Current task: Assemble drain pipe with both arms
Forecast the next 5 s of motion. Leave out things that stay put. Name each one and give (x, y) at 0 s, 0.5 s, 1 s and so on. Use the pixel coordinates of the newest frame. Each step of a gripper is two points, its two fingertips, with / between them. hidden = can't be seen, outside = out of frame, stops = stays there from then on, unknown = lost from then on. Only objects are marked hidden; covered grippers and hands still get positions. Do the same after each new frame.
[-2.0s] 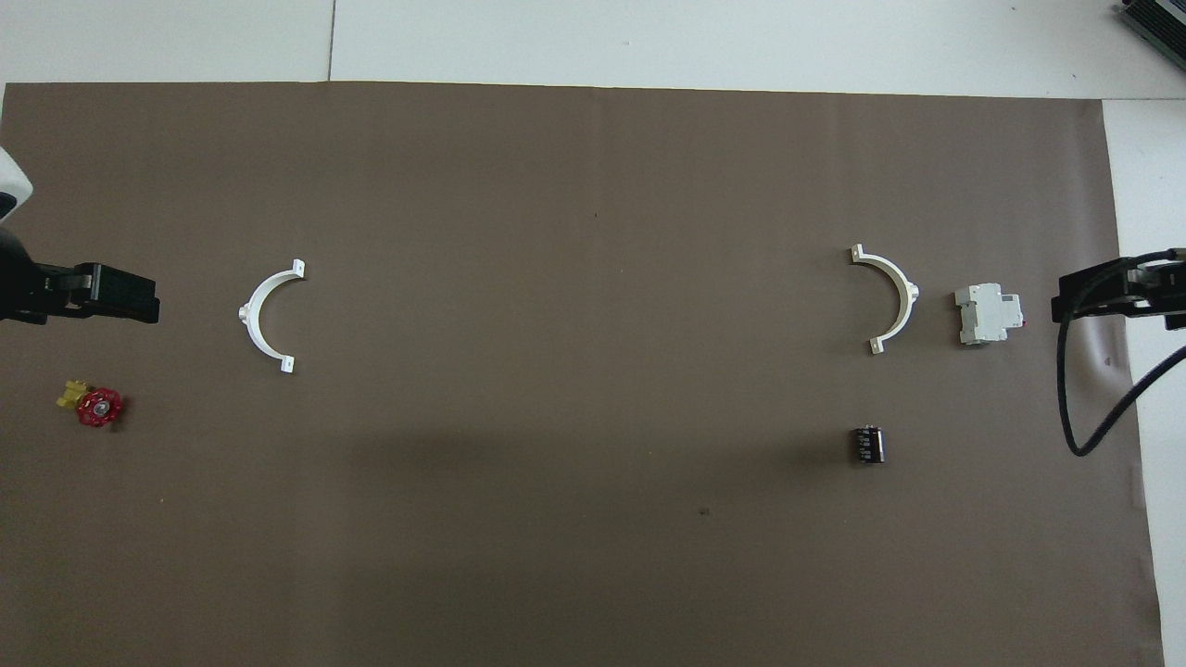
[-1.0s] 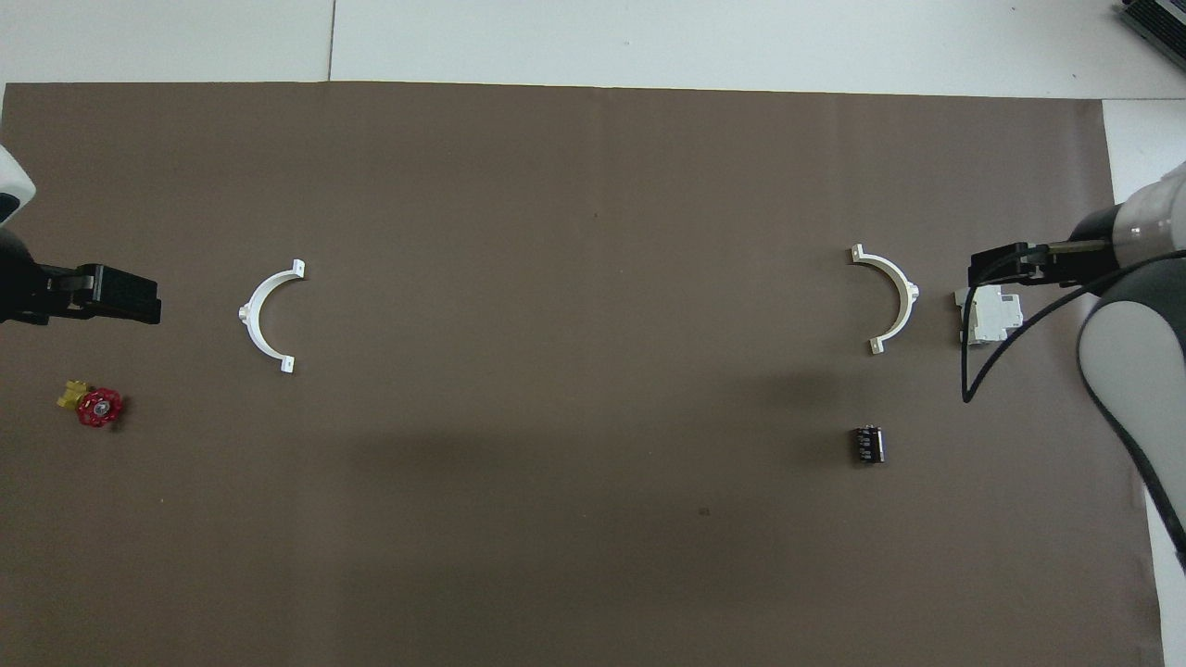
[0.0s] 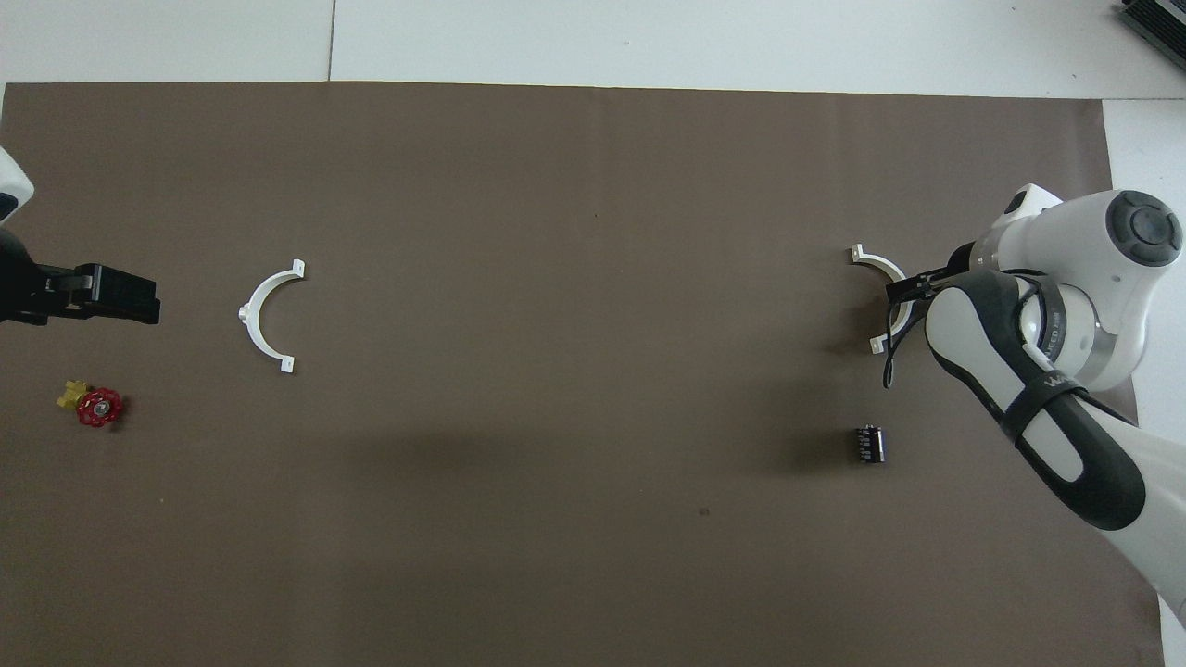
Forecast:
white half-ring pipe clamp: (888, 298) (887, 298) (886, 300) (818, 282) (722, 295) (635, 340) (616, 357) (612, 368) stops
robot's left gripper: (146, 309)/(40, 311) (146, 309)/(40, 311) (146, 309)/(40, 311) (146, 309)/(40, 311) (147, 310)/(42, 312) (148, 310)/(42, 312) (148, 310)/(42, 312) (148, 310)/(42, 312) (154, 302)/(51, 304) (184, 296)/(96, 304) (255, 319)/(188, 339)
robot's right gripper: (949, 281)/(891, 294) (930, 290)/(887, 300) (911, 284)/(898, 287) (829, 279)/(815, 278) (713, 312)/(699, 310) (654, 348)/(640, 346) (643, 364)/(628, 362) (647, 370)/(621, 367) (731, 322)/(662, 312) (958, 281)/(877, 276) (1126, 304)/(1033, 296)

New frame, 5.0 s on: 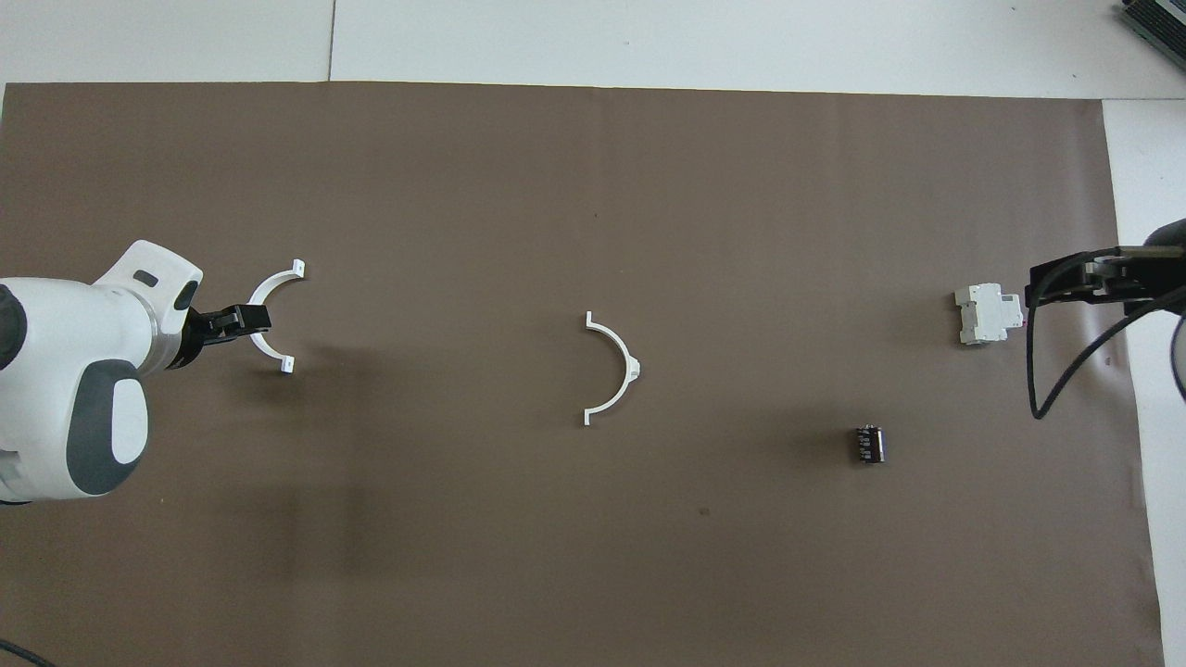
white half-ring pipe clamp: (271, 317) (271, 317) (271, 317) (271, 317) (274, 319) (295, 315) (441, 325) (500, 330) hidden (537, 356) (547, 359)
robot's left gripper: (255, 319)/(188, 339) (274, 336)/(212, 360) (275, 322)/(216, 350) (276, 324)/(224, 349) (261, 334)/(250, 339) (276, 330)/(272, 332) (419, 342)/(416, 346) (516, 370)/(512, 373) (525, 376)/(522, 379) (540, 377)/(536, 380) (548, 383)/(545, 386)
robot's right gripper: (1126, 304)/(1033, 296) (1184, 305)/(1080, 299) (1178, 306)/(1072, 301) (1177, 306)/(1071, 301) (1174, 311)/(1070, 306) (1162, 333)/(1059, 328) (1161, 333)/(1058, 329) (1143, 334)/(1044, 329) stops

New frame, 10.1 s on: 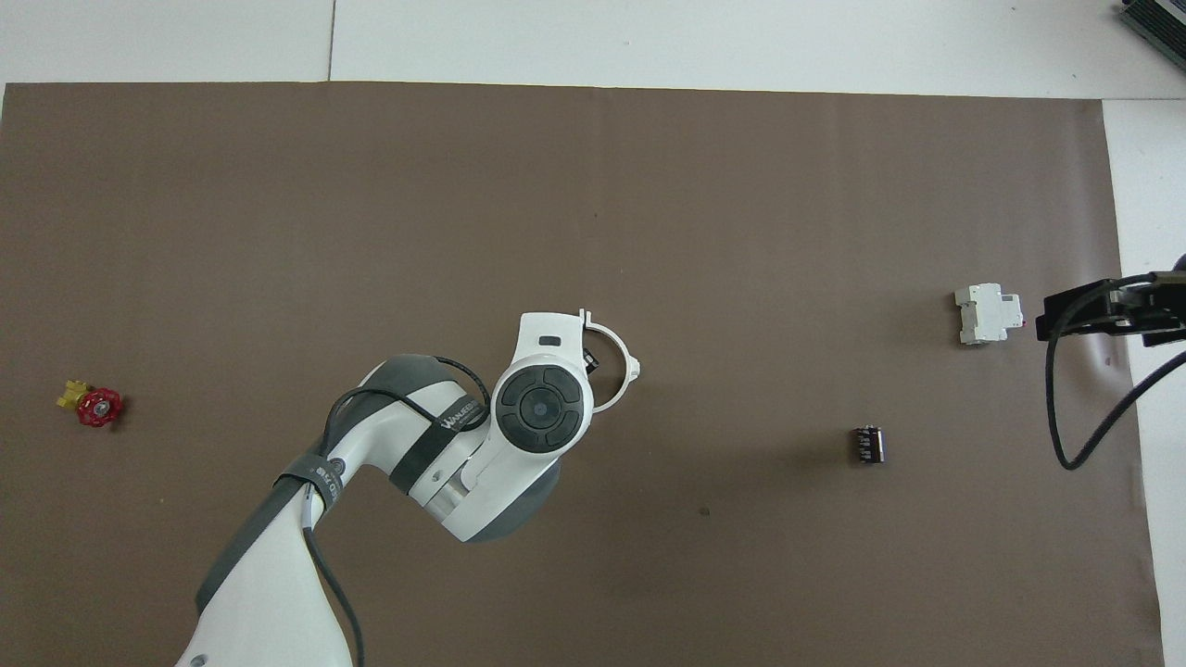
robot's left gripper: (558, 377)/(536, 396) (571, 366)/(523, 408) (557, 372)/(504, 411) (441, 350)/(374, 388) (142, 367)/(46, 386) (68, 382)/outside (100, 372)/outside (88, 334)/outside (116, 334)/(14, 325) (133, 324)/(34, 315) (137, 314)/(38, 304)

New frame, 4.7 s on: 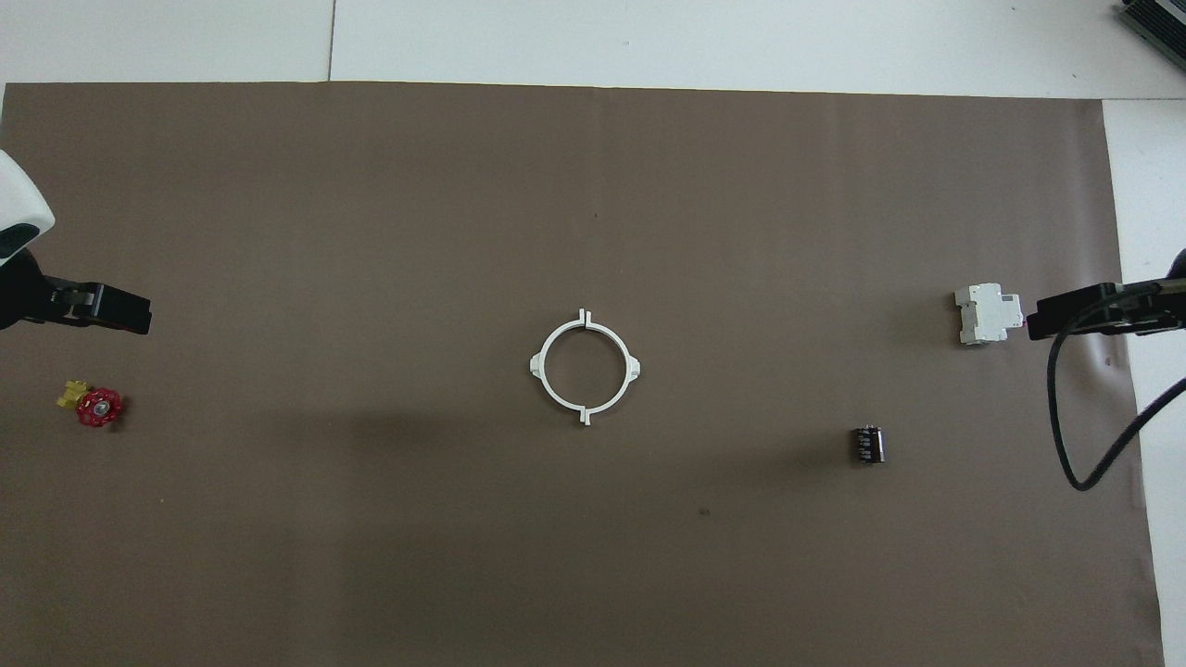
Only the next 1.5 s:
robot's left gripper: (138, 318)/(40, 309) (128, 304)/(27, 295) (121, 298)/(19, 289) (121, 298)/(19, 289)

